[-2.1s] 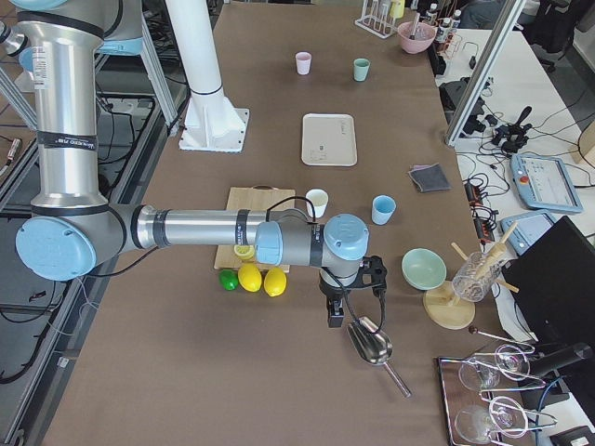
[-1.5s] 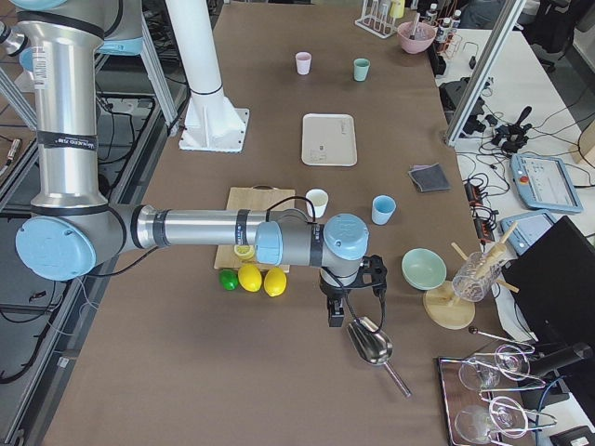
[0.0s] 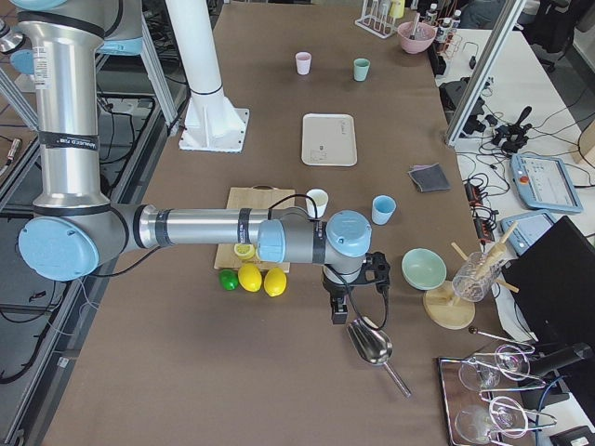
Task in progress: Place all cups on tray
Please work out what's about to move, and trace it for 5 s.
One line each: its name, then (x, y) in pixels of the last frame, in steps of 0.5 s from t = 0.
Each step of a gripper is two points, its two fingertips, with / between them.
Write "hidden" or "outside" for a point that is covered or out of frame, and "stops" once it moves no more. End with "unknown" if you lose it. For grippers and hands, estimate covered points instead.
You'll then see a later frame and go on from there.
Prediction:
white cup: (316, 203) (316, 203) (316, 203) (316, 203) (316, 203) (316, 203) (316, 203) (316, 203) (317, 204) (319, 194) (320, 183)
robot's left gripper: outside outside outside outside outside outside/(349, 2) (341, 12)/(343, 19) (337, 19)/(340, 26) stops
robot's right gripper: (332, 284)/(336, 317) (333, 284)/(336, 317) (333, 284)/(336, 317) (332, 282)/(335, 315) (337, 272)/(341, 304) (342, 228)/(343, 256) (332, 196)/(332, 220) (316, 189)/(315, 210) (314, 196)/(312, 217) (315, 201)/(314, 210) (319, 191)/(319, 191)

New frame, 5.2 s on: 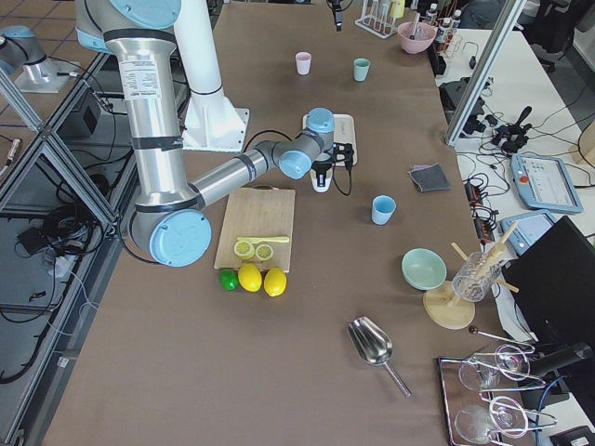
white cup: (321, 179) (326, 153) (327, 142) (328, 137) (331, 136) (333, 136) (327, 139) (321, 142) stops
pink cup: (303, 63) (303, 63) (303, 63) (303, 64) (303, 64) (303, 65) (315, 66) (327, 67) (333, 77) (330, 95) (319, 108)
robot's left gripper: (336, 22)/(338, 28) (327, 35)/(329, 42) (317, 38)/(318, 46) (310, 41)/(310, 48) (304, 46)/(303, 53) (305, 56)/(305, 59) (312, 59)/(312, 59) (325, 59)/(325, 59) (333, 65)/(333, 66) (329, 88)/(329, 88) (317, 101)/(317, 101)
robot's right gripper: (321, 185)/(321, 185) (327, 158)/(327, 159) (327, 141)/(327, 142) (328, 139)/(328, 140) (329, 138)/(329, 139) (332, 139)/(332, 140) (327, 145)/(327, 146) (319, 146)/(318, 147) (327, 138)/(326, 152) (348, 142)/(348, 161) (365, 160)/(367, 180)

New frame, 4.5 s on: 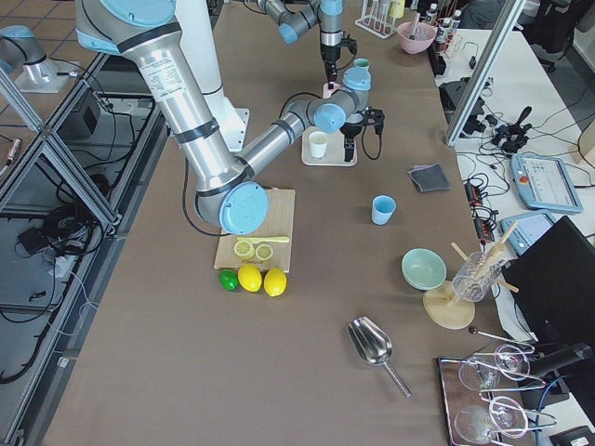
pink cup: (331, 94) (320, 107) (316, 114) (315, 115) (315, 115) (315, 115) (315, 115) (315, 115) (315, 115) (315, 115) hidden
blue cup: (383, 210) (383, 210) (383, 210) (383, 210) (381, 210) (377, 208) (378, 196) (381, 179) (371, 154) (363, 140) (356, 142)
robot's left gripper: (330, 86)/(330, 86) (318, 100)/(318, 100) (315, 106)/(316, 109) (320, 94)/(323, 103) (332, 81)/(334, 91) (341, 69)/(344, 78) (354, 51)/(355, 60) (358, 34)/(357, 44) (356, 35)/(354, 45) (364, 44)/(363, 54) (364, 49)/(363, 58)
robot's right gripper: (346, 141)/(346, 160) (364, 158)/(365, 179) (374, 175)/(377, 196) (378, 191)/(381, 212) (378, 208)/(382, 229) (376, 215)/(377, 225) (379, 206)/(379, 207) (381, 178)/(382, 179) (371, 150)/(371, 151) (360, 143)/(360, 144) (351, 147)/(351, 148)

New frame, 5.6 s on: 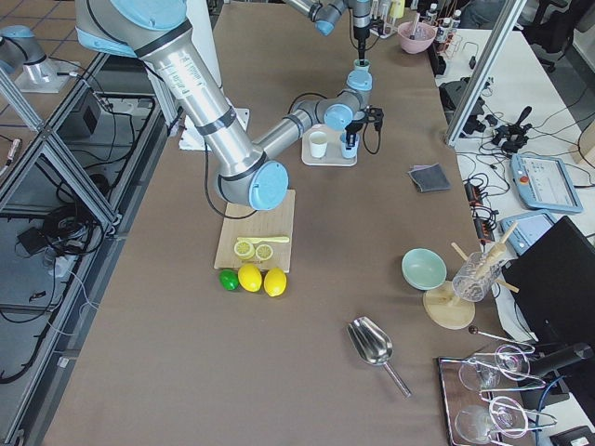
green cup: (361, 70) (364, 72) (367, 74) (363, 83) (352, 99) (340, 114) stops
robot's left gripper: (361, 56)/(360, 63) (359, 67)/(359, 68) (367, 65)/(367, 65) (362, 80)/(362, 80) (348, 99)/(348, 99) (339, 109)/(339, 110) (338, 110)/(339, 112) (354, 84)/(356, 94) (371, 49)/(371, 59) (376, 17)/(377, 27) outside/(378, 8)
robot's right gripper: (348, 146)/(348, 149) (356, 137)/(355, 152) (366, 135)/(365, 154) (373, 151)/(374, 170) (376, 166)/(377, 186) (376, 168)/(377, 188) (376, 168)/(377, 188) (374, 175)/(376, 196) (374, 195)/(378, 216) (372, 232)/(376, 257) (366, 262)/(371, 291)

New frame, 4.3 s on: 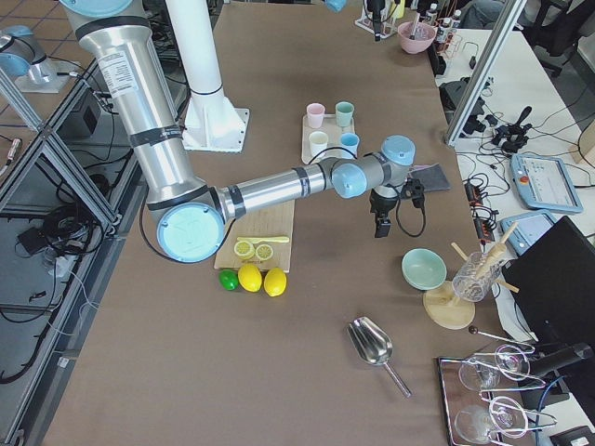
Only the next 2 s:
robot's left gripper: (376, 25)/(377, 35) (376, 8)/(378, 17) outside outside outside
robot's right gripper: (373, 218)/(377, 241) (369, 252)/(374, 280) (359, 270)/(363, 300) (355, 274)/(358, 305) (354, 276)/(356, 307)

